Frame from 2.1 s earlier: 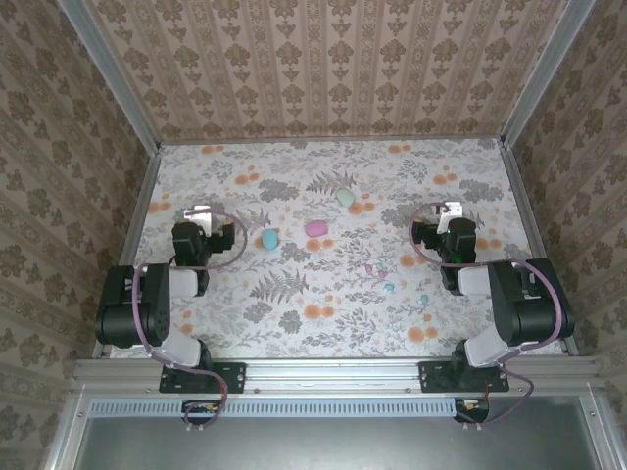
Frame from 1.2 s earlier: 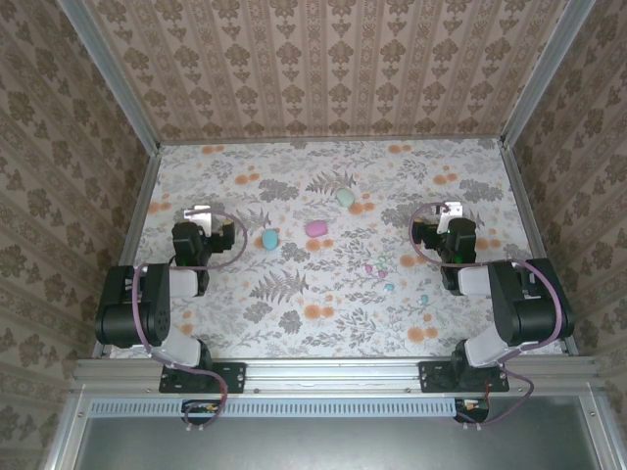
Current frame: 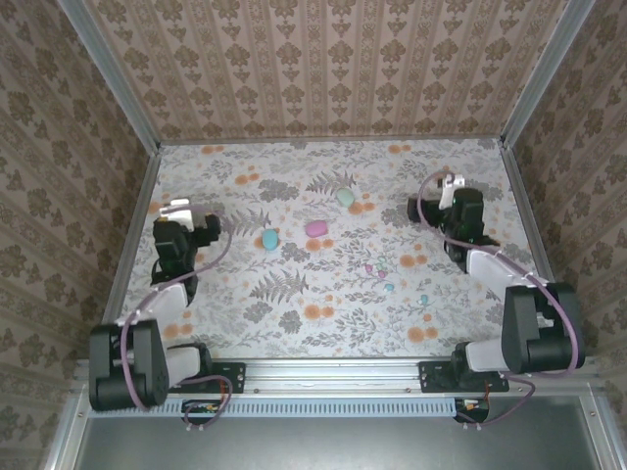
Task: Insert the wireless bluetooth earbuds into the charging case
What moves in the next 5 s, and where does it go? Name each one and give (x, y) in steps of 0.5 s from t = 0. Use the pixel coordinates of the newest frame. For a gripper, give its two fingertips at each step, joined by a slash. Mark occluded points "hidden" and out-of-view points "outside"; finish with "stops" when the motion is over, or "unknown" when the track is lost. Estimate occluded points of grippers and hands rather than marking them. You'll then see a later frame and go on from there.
robot's left gripper: (173, 216)/(209, 212) (171, 219)/(202, 206) (193, 226)/(221, 215) (197, 214)/(226, 205) (200, 213)/(229, 204) (203, 212)/(232, 204) (222, 204)/(250, 198) (286, 193)/(308, 191) (313, 196)/(329, 194) (320, 199)/(332, 197) (327, 200)/(332, 199)
robot's right gripper: (414, 200)/(448, 199) (372, 204)/(395, 203) (343, 200)/(362, 194) (342, 203)/(358, 193) (336, 204)/(352, 193) (341, 207)/(353, 198) (343, 217)/(351, 209) (333, 220)/(339, 209) (331, 216)/(337, 203) stops

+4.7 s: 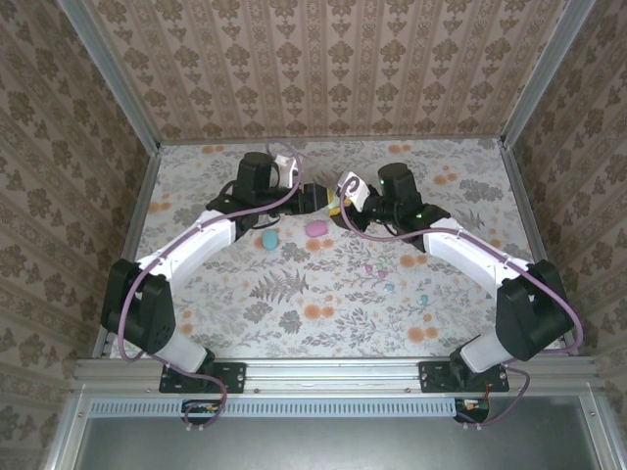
mint green charging case: (334, 203) (334, 202) (329, 186) (325, 174) (325, 173) (326, 172) (325, 174) (329, 172) (329, 182) (326, 186) (325, 188)
robot's left gripper: (321, 200)/(332, 198) (328, 199)/(332, 197) (321, 173)/(323, 170) (320, 173)/(322, 169) (320, 172)/(322, 168) (320, 172)/(322, 168) (319, 172)/(322, 166) (289, 169)/(305, 174) (301, 185)/(311, 205) (317, 189)/(322, 208) (321, 187)/(325, 203)
robot's right gripper: (329, 212)/(335, 199) (329, 213)/(338, 196) (344, 205)/(359, 182) (328, 185)/(339, 163) (323, 188)/(331, 169) (323, 184)/(332, 165) (324, 182)/(330, 169) (333, 180)/(336, 169) (333, 190)/(334, 180) (330, 195)/(330, 184) (331, 197)/(330, 185)

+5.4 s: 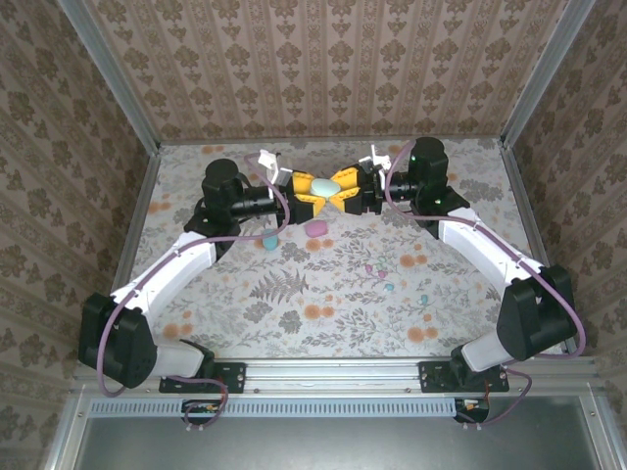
robot's right gripper: (330, 198)/(330, 185) (330, 198)/(330, 185) (330, 198)/(329, 186) (330, 198)/(329, 186) (330, 198)/(329, 184) (335, 199)/(338, 178) (342, 196)/(352, 180) (334, 198)/(345, 184) (334, 193)/(344, 180) (335, 180)/(347, 168) (333, 173)/(347, 164)

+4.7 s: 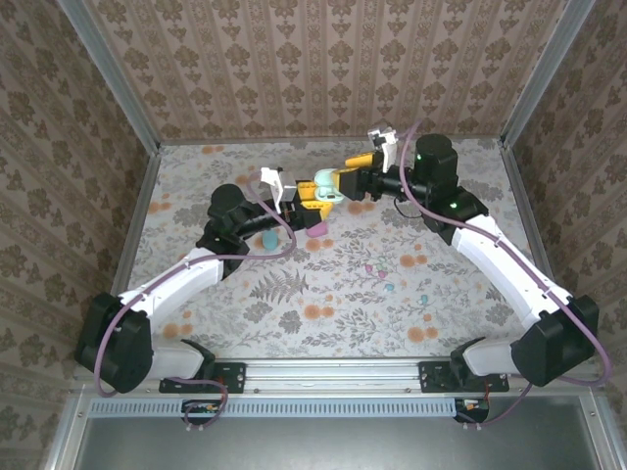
mint green charging case: (329, 186) (327, 185) (324, 185) (322, 184) (316, 184) stops
robot's left gripper: (327, 192)/(331, 203) (324, 186)/(329, 197) (322, 187)/(327, 196) (319, 191)/(324, 200) (313, 190)/(319, 200) stops
robot's right gripper: (333, 174)/(347, 163) (336, 172)/(350, 162) (385, 162)/(400, 161) (405, 225)/(414, 229) (371, 244)/(382, 247) (373, 251)/(384, 251) (375, 254)/(384, 253) (377, 256)/(386, 255) stops

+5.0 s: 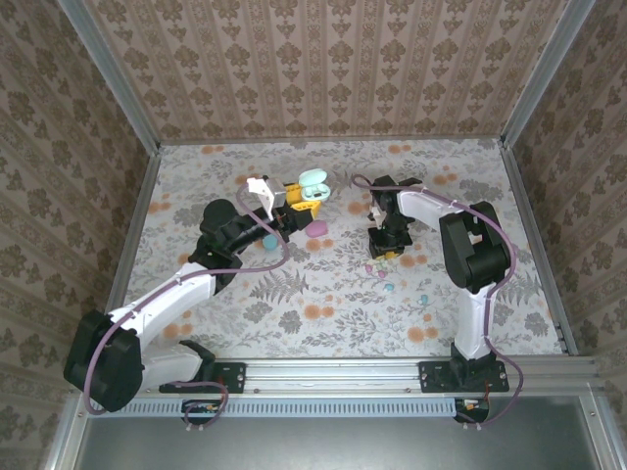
mint green earbud: (382, 260) (382, 260) (378, 253) (355, 213) (350, 203) (343, 196) (336, 191) (331, 193) (326, 194) stops
robot's right gripper: (377, 258)/(386, 257) (379, 259)/(386, 258) (374, 248)/(380, 248) (351, 206)/(354, 209) (348, 195)/(349, 198) (345, 189)/(347, 193) (333, 184)/(335, 186) (329, 190)/(331, 190) stops

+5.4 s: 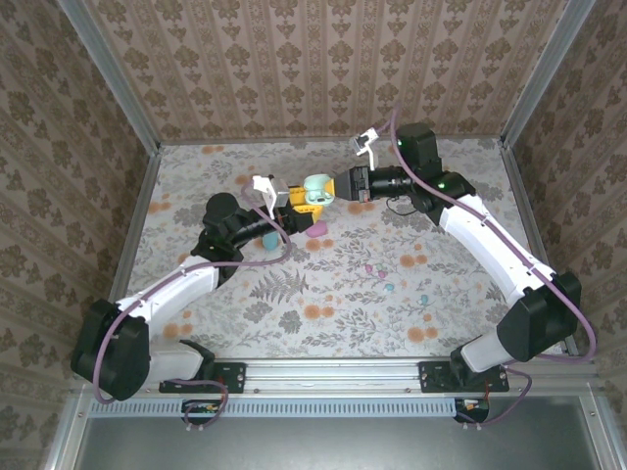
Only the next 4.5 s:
mint green charging case: (319, 190) (319, 190) (319, 190) (319, 190) (319, 190) (319, 190) (319, 189) (316, 186) (312, 183) (310, 182)
robot's right gripper: (325, 188)/(327, 188) (326, 190)/(330, 189) (326, 190)/(332, 189) (326, 189)/(333, 189) (329, 189)/(333, 188) (329, 188)/(333, 188) (328, 188)/(332, 188) (365, 181)/(373, 182) (377, 249)/(387, 249) (373, 266)/(383, 266)

